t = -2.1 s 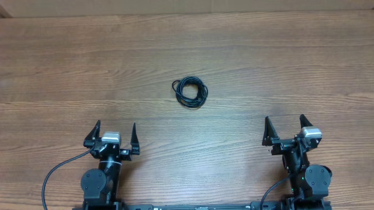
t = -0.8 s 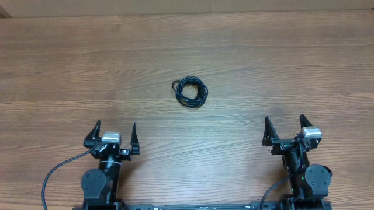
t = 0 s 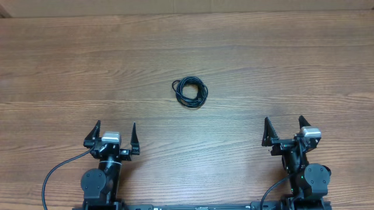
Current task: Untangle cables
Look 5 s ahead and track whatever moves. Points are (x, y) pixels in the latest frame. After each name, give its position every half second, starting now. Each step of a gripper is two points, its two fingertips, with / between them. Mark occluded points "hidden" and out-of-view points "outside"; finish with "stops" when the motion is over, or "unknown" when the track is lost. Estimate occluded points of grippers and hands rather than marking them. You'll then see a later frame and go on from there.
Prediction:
black cable bundle: (191, 92) (191, 92) (191, 92) (191, 92) (191, 92) (191, 92) (191, 92) (193, 94) (194, 96) (195, 100) (200, 98)
robot's left gripper: (101, 122)/(134, 124) (99, 121)/(132, 123) (98, 110)/(131, 114) (102, 92)/(134, 93) (120, 59)/(152, 60) (162, 61)/(188, 68) (170, 79)/(186, 83) (179, 85)/(185, 87) (178, 89)/(185, 91) (187, 89)/(187, 89) (193, 88)/(193, 88)
robot's right gripper: (268, 119)/(299, 117) (273, 114)/(305, 114) (271, 102)/(303, 105) (272, 93)/(304, 96) (272, 93)/(304, 96) (272, 93)/(304, 96) (272, 93)/(304, 96) (272, 93)/(304, 96) (272, 93)/(304, 96) (260, 94)/(286, 96) (213, 99)/(233, 95)

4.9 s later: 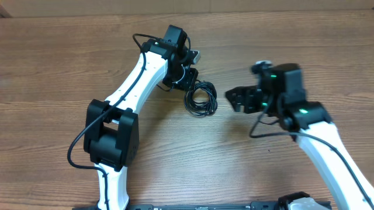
black cable bundle: (200, 98) (200, 99) (199, 99) (198, 100) (199, 99) (200, 97) (197, 95) (194, 93) (191, 91) (196, 98) (201, 102)
robot's left gripper: (193, 88)/(193, 88) (189, 87)/(195, 88) (186, 81)/(200, 84) (186, 92)/(196, 93) (190, 98)/(191, 98) (194, 92)/(194, 92) (194, 94)/(194, 94) (169, 80)/(169, 80) (183, 85)/(183, 85) (189, 99)/(189, 99) (194, 98)/(194, 98)
robot's right gripper: (226, 95)/(246, 92) (207, 105)/(225, 102) (209, 103)/(226, 101) (209, 103)/(226, 101) (208, 103)/(226, 101) (209, 101)/(225, 100) (218, 105)/(218, 105) (241, 101)/(243, 101) (222, 95)/(236, 98) (226, 94)/(243, 96) (230, 95)/(255, 98)

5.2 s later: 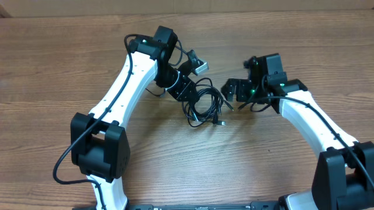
black cable bundle: (203, 103) (203, 103) (202, 99) (210, 100) (219, 102) (221, 103) (221, 103) (221, 103) (221, 101) (220, 99) (221, 95)
robot's left gripper: (198, 98)/(198, 98) (202, 88)/(202, 89) (194, 85)/(194, 86) (157, 82)/(158, 82) (173, 83)/(176, 84) (185, 79)/(197, 83) (183, 94)/(192, 95) (191, 106)/(204, 104) (193, 111)/(203, 110) (196, 107)/(197, 107) (209, 66)/(209, 66)
robot's right gripper: (221, 90)/(244, 91) (206, 101)/(216, 97) (224, 100)/(224, 100) (254, 95)/(254, 95) (230, 96)/(246, 97) (247, 95)/(266, 98) (252, 83)/(273, 87) (252, 83)/(272, 87) (252, 84)/(273, 88) (251, 87)/(274, 91) (235, 91)/(257, 94)

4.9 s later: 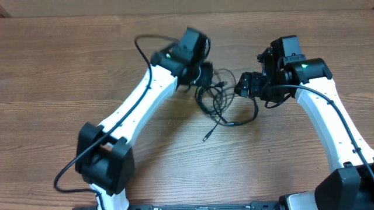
black cable bundle: (220, 98) (224, 85) (228, 72) (224, 74) (219, 78) (214, 83) (190, 87) (175, 89) stops
robot's left gripper: (206, 73)/(206, 73) (223, 40)/(223, 40) (221, 30)/(221, 30) (129, 13)/(129, 13) (119, 35)/(119, 35) (103, 54)/(103, 54) (73, 61)/(73, 61) (125, 45)/(140, 42) (139, 48)/(161, 47) (163, 79)/(179, 77) (175, 89)/(183, 89)
robot's right gripper: (236, 90)/(259, 94) (221, 86)/(243, 87) (232, 65)/(236, 66) (261, 82)/(261, 82) (241, 75)/(241, 75) (245, 68)/(245, 68) (302, 64)/(302, 64) (274, 63)/(286, 64) (270, 65)/(286, 66) stops

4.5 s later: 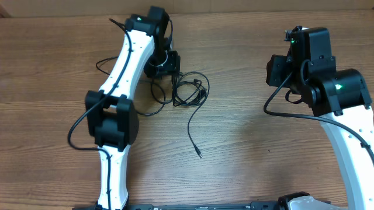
black cable bundle: (175, 90) (175, 90) (178, 85) (186, 72) (185, 68) (186, 68) (187, 69) (206, 79) (225, 83) (232, 94) (228, 96)
robot's left gripper: (163, 79)/(179, 77) (175, 89)/(183, 89) (181, 76)/(181, 76) (204, 35)/(204, 35) (208, 17)/(208, 17) (211, 13)/(211, 13) (211, 13)/(211, 13) (171, 19)/(171, 19) (104, 17)/(104, 16) (143, 21)/(147, 20) (159, 38)/(177, 37)
robot's right gripper: (270, 67)/(287, 69) (270, 67)/(287, 69) (270, 67)/(287, 69) (236, 71)/(252, 71) (213, 68)/(227, 72) (203, 66)/(214, 78) (195, 76)/(195, 77) (231, 85)/(231, 85) (266, 76)/(266, 76) (230, 63)/(231, 63) (287, 63)/(306, 68)

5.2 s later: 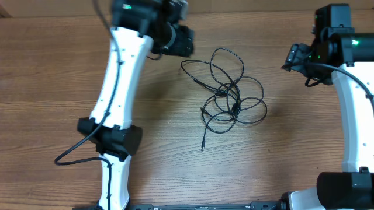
black cable bundle: (228, 96) (228, 96) (228, 96) (228, 97) (227, 99) (219, 75) (218, 69) (223, 75) (241, 92) (238, 90) (208, 96)
robot's left gripper: (177, 51)/(197, 53) (214, 68)/(231, 78) (214, 79)/(229, 88) (218, 92)/(225, 96) (218, 99)/(218, 99) (212, 34)/(212, 34) (216, 41)/(216, 41) (222, 45)/(222, 45) (185, 46)/(185, 46) (167, 44)/(169, 45) (192, 60)/(203, 65)
robot's right gripper: (289, 65)/(315, 74) (285, 69)/(316, 81) (284, 70)/(314, 81) (283, 71)/(314, 82) (283, 71)/(313, 83) (252, 70)/(280, 77) (224, 62)/(246, 63) (230, 59)/(233, 60) (268, 71)/(268, 71) (241, 74)/(241, 74) (221, 70)/(221, 70)

